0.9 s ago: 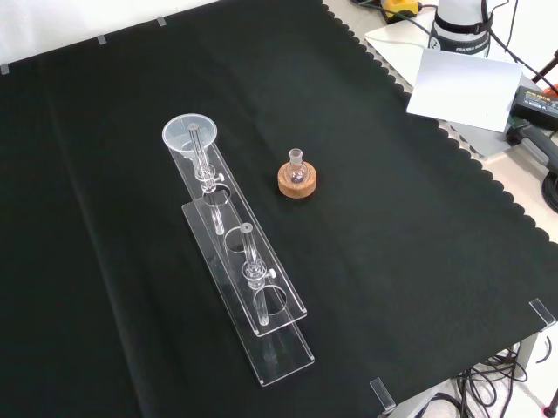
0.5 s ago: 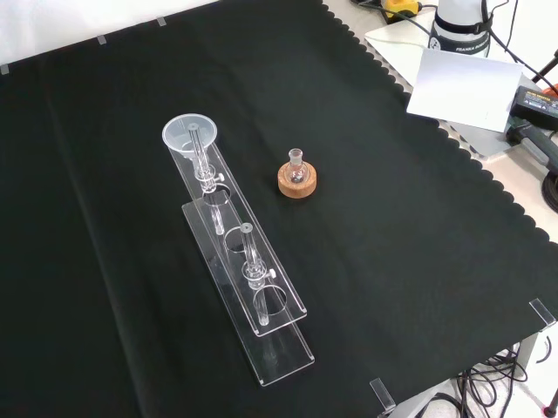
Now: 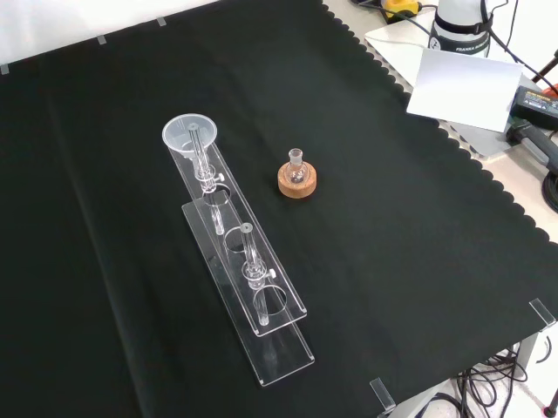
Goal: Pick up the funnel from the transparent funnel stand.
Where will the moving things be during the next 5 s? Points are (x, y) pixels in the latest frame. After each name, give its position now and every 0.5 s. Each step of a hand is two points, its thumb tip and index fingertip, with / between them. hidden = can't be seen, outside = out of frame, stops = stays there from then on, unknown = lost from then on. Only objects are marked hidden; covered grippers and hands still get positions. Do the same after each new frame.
white five-fingered robot hand: outside outside outside (239, 39)/(176, 28) (238, 77)/(163, 68) (240, 111)/(154, 109) (240, 131)/(152, 137) (238, 138)/(151, 146) (235, 145)/(154, 157) (234, 144)/(157, 155) (234, 142)/(164, 147)

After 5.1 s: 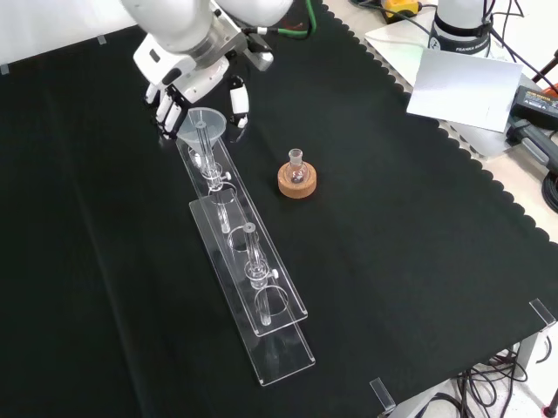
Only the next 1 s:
translucent plastic funnel: (201, 133) (204, 102) (217, 74)
white five-fingered robot hand: (234, 141)/(166, 145) (237, 115)/(166, 109) (250, 88)/(178, 77)

